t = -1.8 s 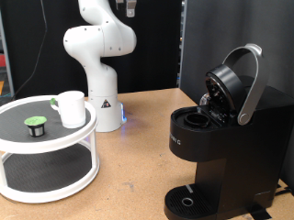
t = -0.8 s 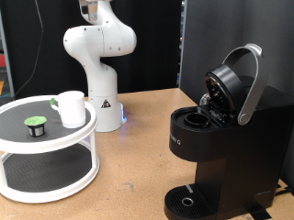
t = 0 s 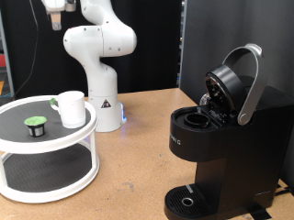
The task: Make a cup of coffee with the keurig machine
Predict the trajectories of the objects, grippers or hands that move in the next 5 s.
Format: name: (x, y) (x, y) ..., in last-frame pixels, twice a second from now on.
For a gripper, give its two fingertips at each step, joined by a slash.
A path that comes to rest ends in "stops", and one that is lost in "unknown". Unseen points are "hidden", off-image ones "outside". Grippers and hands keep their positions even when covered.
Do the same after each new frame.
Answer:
robot gripper: (57, 29)/(56, 20) (42, 36)/(43, 26) (42, 42)/(43, 31) (42, 49)/(43, 37) (40, 69)/(41, 54) (37, 94)/(38, 76) (34, 112)/(35, 93) (36, 122)/(37, 102) (39, 126)/(39, 106) (39, 130)/(40, 110) (40, 128)/(39, 117)

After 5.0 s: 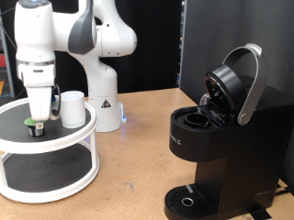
green-lidded coffee pod: (36, 126) (35, 125) (47, 113) (60, 102) (72, 90) (88, 87) (110, 82) (128, 76) (152, 72) (165, 74) (172, 80)
robot gripper: (40, 128)/(39, 117) (39, 126)/(38, 117) (50, 114)/(48, 105) (61, 101)/(58, 93) (72, 89)/(68, 81) (88, 85)/(83, 78) (111, 80)/(104, 73) (131, 73)/(123, 68) (158, 66)/(147, 63) (172, 68)/(161, 65) (178, 76)/(167, 70)

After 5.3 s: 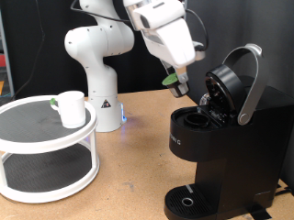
green-lidded coffee pod: (176, 85) (187, 93) (191, 104) (194, 112) (194, 115) stops
robot gripper: (184, 82)/(172, 74) (196, 90)/(183, 82) (201, 101)/(188, 93) (204, 109)/(191, 101) (204, 113)/(191, 104) (207, 118)/(192, 106) (211, 123)/(191, 106) (213, 120)/(191, 102) (212, 108)/(189, 92) (206, 105)/(183, 89) (204, 107)/(182, 91)

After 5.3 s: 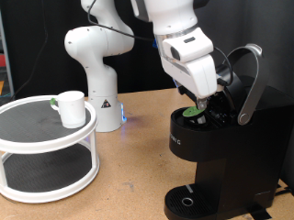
robot gripper: (203, 109)/(181, 93) (192, 108)/(175, 93) (194, 109)/(173, 94) (198, 112)/(178, 97) (204, 114)/(182, 99) (205, 113)/(184, 99) (210, 108)/(187, 95) (208, 109)/(185, 95) (199, 114)/(178, 99) (194, 117)/(174, 101) (190, 111)/(171, 99)

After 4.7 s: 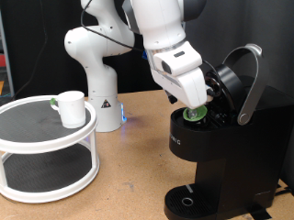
green-lidded coffee pod: (196, 116) (196, 115) (196, 115) (196, 117) (197, 120) (198, 122) stops
robot gripper: (193, 117)/(174, 102) (188, 107)/(170, 97) (179, 105)/(165, 95) (187, 103)/(173, 94) (197, 108)/(182, 98) (205, 113)/(189, 102) (206, 112)/(189, 101) (204, 111)/(189, 102) (200, 110)/(195, 107) (195, 104)/(193, 103) (194, 98)/(192, 97)

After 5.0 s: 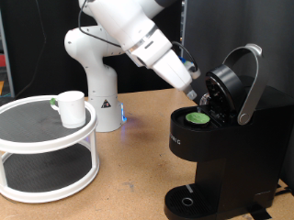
black Keurig lid with silver handle: (236, 85) (236, 85) (236, 85) (236, 85) (236, 85) (236, 85) (236, 85) (235, 85) (227, 87) (216, 92) (211, 99)
robot gripper: (194, 98)/(192, 97) (196, 68)/(193, 67) (197, 46)/(194, 46) (220, 45)/(217, 44) (244, 43)/(240, 43) (261, 42)/(257, 41) (266, 43)/(262, 42) (263, 48)/(259, 47) (247, 53)/(243, 52) (222, 65)/(219, 64) (206, 79)/(203, 77)

